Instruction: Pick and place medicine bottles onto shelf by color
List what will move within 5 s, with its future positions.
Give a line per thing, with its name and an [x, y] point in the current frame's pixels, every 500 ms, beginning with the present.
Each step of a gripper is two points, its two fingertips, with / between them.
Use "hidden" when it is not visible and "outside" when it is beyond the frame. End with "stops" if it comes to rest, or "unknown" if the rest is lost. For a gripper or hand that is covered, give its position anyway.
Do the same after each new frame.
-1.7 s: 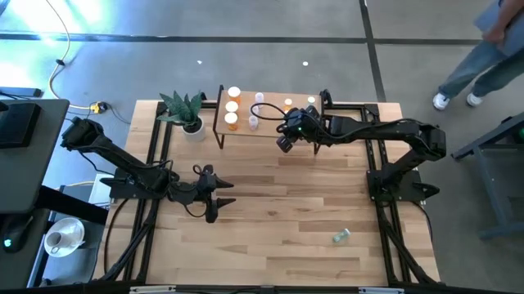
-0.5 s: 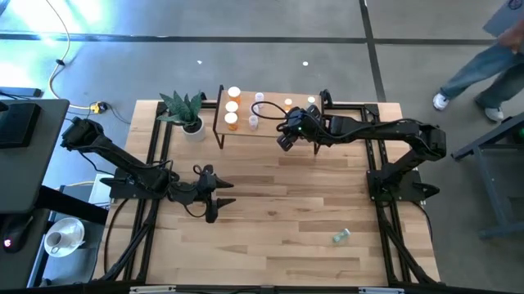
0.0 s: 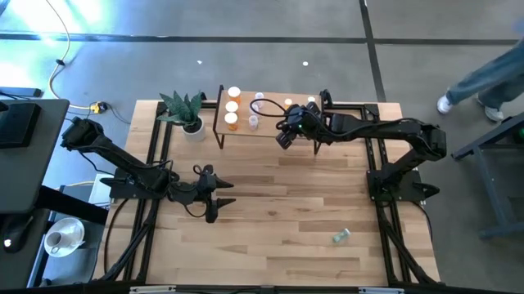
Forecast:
robot's right gripper: [281, 124]/[287, 117] [284, 126]/[289, 119] [297, 145]/[302, 138] [313, 181]/[318, 174] [327, 210]/[334, 206] [336, 227]/[341, 220] [340, 247]/[338, 237] [338, 244]/[335, 235] stops

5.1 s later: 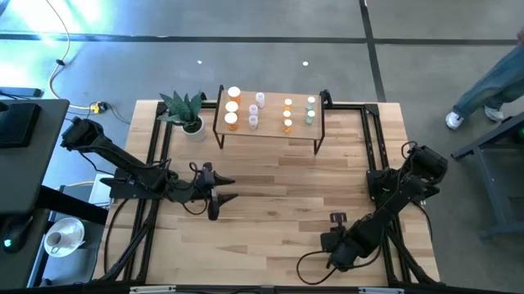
robot's left gripper: [235, 182]/[238, 195] [236, 184]/[238, 197] [237, 193]/[236, 208] [243, 205]/[240, 219] [257, 213]/[255, 223] [265, 207]/[262, 212] stops
robot's right gripper: [332, 244]/[331, 239] [308, 246]/[308, 241] [278, 233]/[279, 229] [261, 217]/[263, 214] [257, 204]/[259, 203] [257, 205]/[259, 204] [257, 206]/[260, 205] [258, 208]/[260, 207] [258, 209]/[261, 208] [258, 207]/[260, 205] [257, 204]/[258, 202]

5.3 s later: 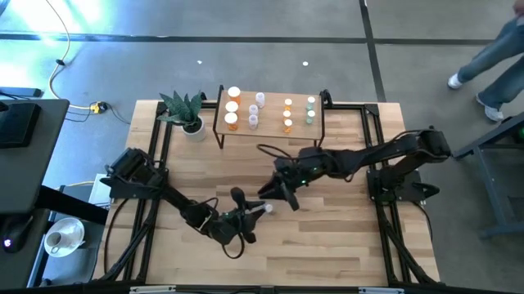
green medicine bottle with white cap: [262, 210] [271, 199] [274, 188] [276, 184] [278, 183] [279, 181] [280, 180] [280, 179] [281, 178] [283, 176] [302, 148]
robot's left gripper: [265, 202]/[267, 207] [274, 195]/[276, 201] [279, 183]/[281, 188] [279, 181]/[281, 186] [280, 180]/[282, 185] [284, 178]/[286, 184] [281, 175]/[283, 181] [281, 176]/[283, 181] [282, 177]/[284, 183] [278, 175]/[282, 187] [276, 187]/[276, 200]
robot's right gripper: [259, 198]/[259, 195] [273, 181]/[272, 175] [286, 173]/[286, 162] [281, 182]/[283, 172] [280, 184]/[281, 174] [279, 184]/[281, 174] [280, 181]/[282, 173] [280, 180]/[281, 175] [280, 180]/[282, 175] [284, 179]/[286, 174] [298, 151]/[300, 147]

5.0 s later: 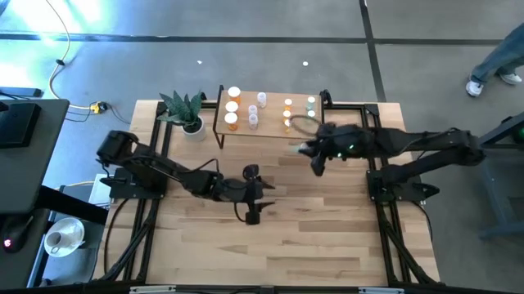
green medicine bottle with white cap: [302, 148] [315, 118] hidden hidden hidden hidden hidden hidden [310, 130] stops
robot's left gripper: [276, 187]/[276, 200] [274, 208]/[270, 220] [264, 203]/[260, 214] [259, 205]/[254, 217] [259, 206]/[254, 218] [259, 206]/[254, 218] [259, 206]/[254, 218] [259, 206]/[254, 218] [258, 194]/[256, 206] [256, 197]/[254, 209] [254, 203]/[252, 216]
robot's right gripper: [298, 151]/[300, 147] [314, 120]/[317, 116] [316, 126]/[319, 122] [309, 132]/[313, 128] [309, 130]/[313, 127] [307, 131]/[311, 127] [306, 132]/[312, 127] [309, 128]/[315, 123] [296, 122]/[301, 116] [285, 121]/[291, 115] [286, 125]/[292, 120]

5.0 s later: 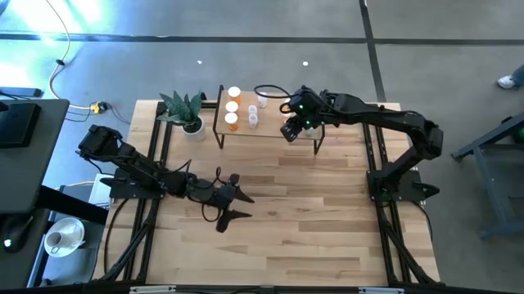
robot's left gripper: [254, 203]/[252, 216] [254, 203]/[252, 215] [254, 203]/[252, 215] [255, 190]/[255, 203] [256, 177]/[257, 189] [256, 177]/[256, 189] [256, 178]/[256, 189] [255, 178]/[256, 189] [255, 178]/[256, 189] [256, 175]/[257, 187] [261, 159]/[263, 172]
robot's right gripper: [286, 125]/[292, 120] [286, 126]/[292, 121] [286, 128]/[292, 122] [280, 131]/[281, 122] [282, 131]/[280, 122] [285, 135]/[282, 126] [286, 135]/[283, 126] [286, 134]/[283, 126] [285, 133]/[283, 127] [271, 137]/[270, 130] [263, 171]/[258, 165]

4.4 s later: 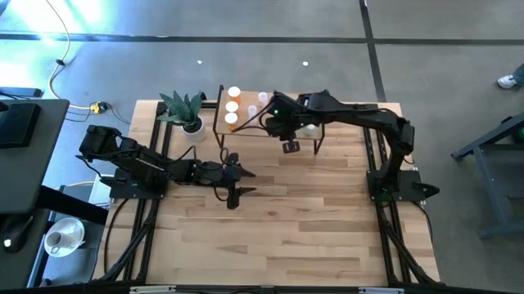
robot's left gripper: [256, 177]/[256, 189] [260, 162]/[263, 174] [265, 161]/[267, 175] [266, 160]/[268, 174] [267, 164]/[268, 171] [268, 164]/[269, 170] [264, 173]/[265, 179] stops
robot's right gripper: [277, 135]/[276, 128] [263, 166]/[259, 160] [261, 176]/[257, 170] [258, 175]/[254, 169] [258, 175]/[254, 169] [260, 172]/[254, 162] [264, 166]/[259, 155] [264, 178]/[259, 167] stops

